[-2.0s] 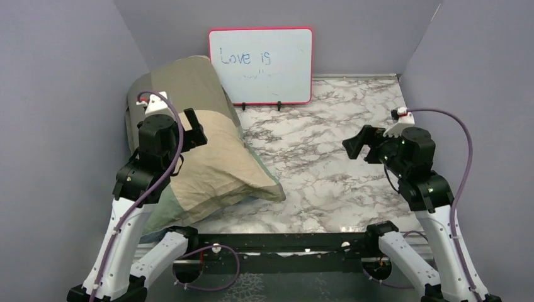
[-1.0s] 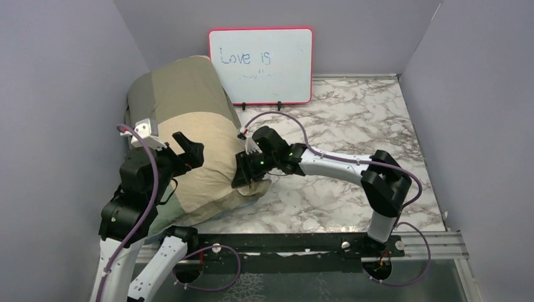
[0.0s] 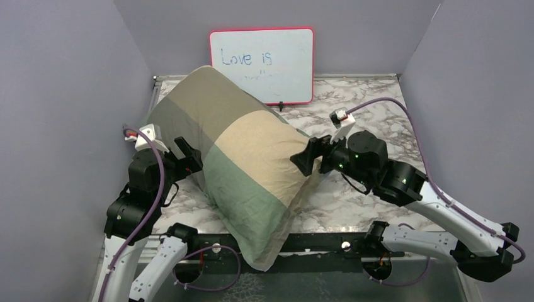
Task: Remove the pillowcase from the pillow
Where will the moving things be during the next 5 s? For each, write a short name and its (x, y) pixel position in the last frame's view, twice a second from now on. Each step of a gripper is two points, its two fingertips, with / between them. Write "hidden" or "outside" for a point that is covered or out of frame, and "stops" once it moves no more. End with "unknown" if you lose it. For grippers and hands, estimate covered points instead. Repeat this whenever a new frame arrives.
patchwork and blue pillowcase: (235, 160) (239, 160) (249, 147) (267, 150) (277, 148) (279, 152) (279, 151) (279, 150) (283, 157) (291, 167) (297, 173)
robot's left gripper: (172, 160)/(198, 151) (171, 166)/(196, 156) (177, 172)/(200, 161) (179, 167)/(202, 157) (182, 164)/(206, 156) (187, 161)/(211, 155) (187, 161)/(211, 155) (174, 165)/(197, 155) (172, 168)/(194, 156) (223, 171)/(227, 168) (236, 176)/(236, 176)
robot's right gripper: (290, 158)/(311, 149) (241, 209)/(261, 190) (290, 189)/(290, 189) (320, 170)/(320, 170) (333, 157)/(337, 156) (276, 172)/(291, 160) (249, 199)/(260, 177) (264, 167)/(264, 167) (280, 190)/(280, 190) (293, 211)/(299, 205) (269, 184)/(287, 171)

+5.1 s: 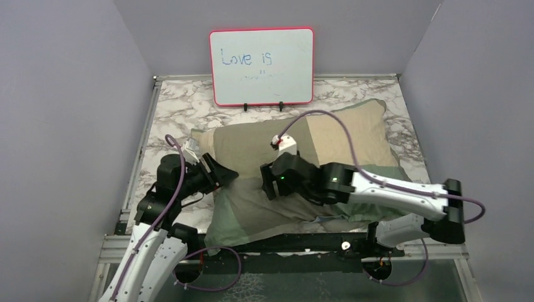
patchwork and blue pillowcase: (299, 175) (300, 178) (300, 178) (302, 179) (299, 173) (287, 148) (281, 135) (276, 122) (280, 129) (283, 134) (282, 134)
robot's left gripper: (229, 178)/(237, 173) (211, 137)/(235, 133) (243, 124)/(256, 127) (268, 149)/(270, 152) (266, 134)/(266, 134) (259, 107)/(259, 107) (264, 106)/(264, 107) (270, 114)/(270, 115) (288, 155)/(288, 155) (291, 137)/(291, 137) (284, 167)/(284, 167)
robot's right gripper: (264, 186)/(283, 178) (276, 209)/(290, 206) (276, 208)/(290, 206) (278, 209)/(295, 206) (295, 206)/(315, 201) (314, 206)/(328, 206) (289, 174)/(301, 177) (280, 158)/(294, 163) (304, 175)/(320, 179) (277, 170)/(291, 176) (295, 161)/(310, 168)

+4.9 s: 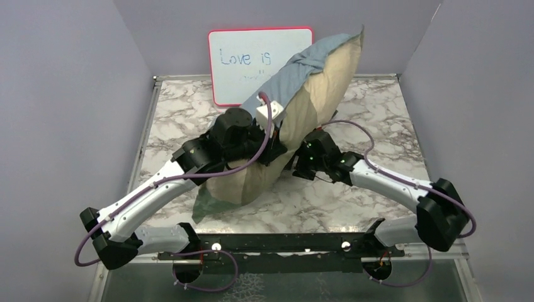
patchwork and blue pillowcase: (279, 130) (290, 143) (299, 148) (305, 173) (306, 180) (309, 182) (314, 178) (307, 176) stops
robot's left gripper: (287, 149)/(288, 150) (300, 183)/(300, 183) (310, 193)/(323, 212) (296, 163)/(312, 186) (253, 175)/(278, 178) (246, 198)/(267, 201) (265, 206)/(280, 206) (269, 156)/(275, 157) (225, 122)/(247, 123) (219, 151)/(241, 152) (233, 200)/(249, 198)
robot's right gripper: (279, 165)/(293, 172) (333, 143)/(350, 152) (341, 121)/(363, 127) (331, 160)/(352, 164) (336, 140)/(359, 142) (330, 123)/(356, 121) (326, 142)/(326, 142) (330, 148)/(330, 148) (318, 152)/(330, 151) (332, 131)/(357, 130) (311, 147)/(328, 143)

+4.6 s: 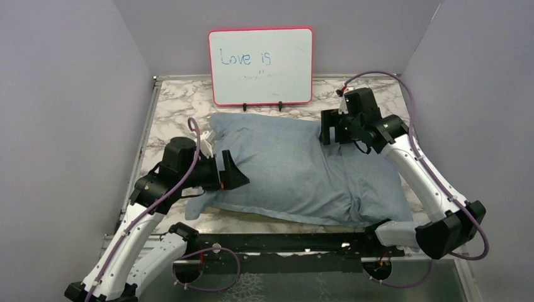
patchwork and blue pillowcase: (302, 174) (305, 174) (309, 174) (310, 164) (294, 137) (295, 142) (296, 148) (295, 145) (291, 126) (313, 163) (310, 174)
robot's left gripper: (230, 181)/(249, 179) (234, 203)/(250, 197) (253, 179)/(255, 177) (262, 151)/(263, 151) (246, 112)/(246, 112) (240, 127)/(240, 127) (240, 133)/(240, 133) (239, 125)/(239, 125) (255, 67)/(255, 67) (301, 82)/(314, 84) (259, 106)/(282, 113)
robot's right gripper: (320, 139)/(342, 136) (308, 151)/(323, 147) (304, 157)/(311, 154) (307, 154)/(311, 152) (308, 144)/(322, 136) (311, 121)/(332, 117) (293, 122)/(303, 115) (298, 116)/(298, 116) (316, 126)/(316, 126) (338, 146)/(338, 146) (333, 150)/(333, 150)

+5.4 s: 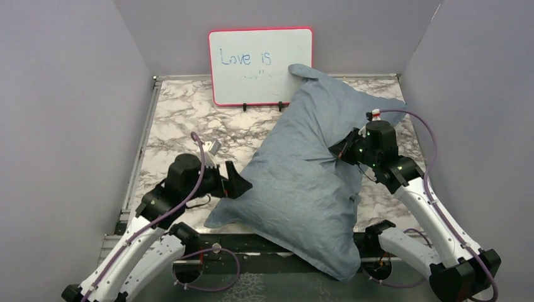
patchwork and blue pillowcase: (310, 174) (314, 171) (325, 164) (325, 165) (325, 165) (328, 165) (332, 158) (331, 158) (329, 159) stops
robot's left gripper: (233, 180)/(252, 183) (247, 192)/(251, 191) (252, 142)/(252, 142) (223, 149)/(242, 149) (217, 172)/(239, 170) (243, 189)/(255, 184) (252, 159)/(263, 156) (233, 164)/(251, 161) (241, 160)/(257, 156) (263, 164)/(274, 163) (269, 162)/(269, 162)
robot's right gripper: (329, 150)/(329, 150) (327, 147)/(327, 147) (340, 153)/(340, 153) (330, 146)/(343, 148) (316, 159)/(324, 156) (310, 172)/(315, 169) (310, 172)/(312, 172) (301, 176)/(301, 176) (274, 194)/(274, 194) (273, 191)/(273, 191) (278, 186)/(279, 186)

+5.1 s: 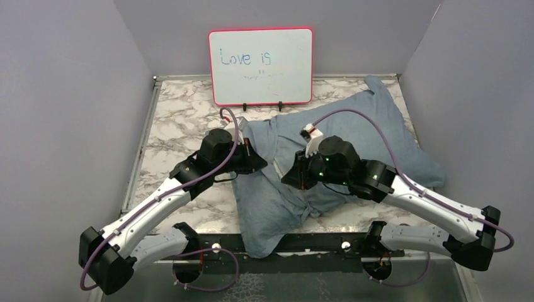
patchwork and blue pillowcase: (326, 162) (326, 162) (323, 161) (321, 160) (319, 160) (315, 160) (310, 162) (308, 165) stops
white pillow: (324, 162) (324, 162) (321, 161) (319, 160) (317, 160) (313, 160) (308, 162) (306, 165) stops
robot's left gripper: (266, 162)/(266, 162) (265, 163)/(265, 163) (245, 168)/(245, 168) (230, 168)/(242, 166) (243, 137)/(259, 138) (221, 144)/(221, 144) (235, 154)/(235, 154) (236, 160)/(236, 160) (238, 164)/(238, 164) (238, 167)/(238, 167) (228, 155)/(238, 153)
robot's right gripper: (282, 180)/(284, 179) (277, 177)/(286, 173) (306, 156)/(306, 156) (308, 165)/(308, 165) (302, 169)/(302, 169) (304, 164)/(304, 164) (292, 168)/(300, 166) (262, 158)/(272, 152) (246, 164)/(260, 156) (268, 159)/(268, 159) (268, 161)/(268, 161)

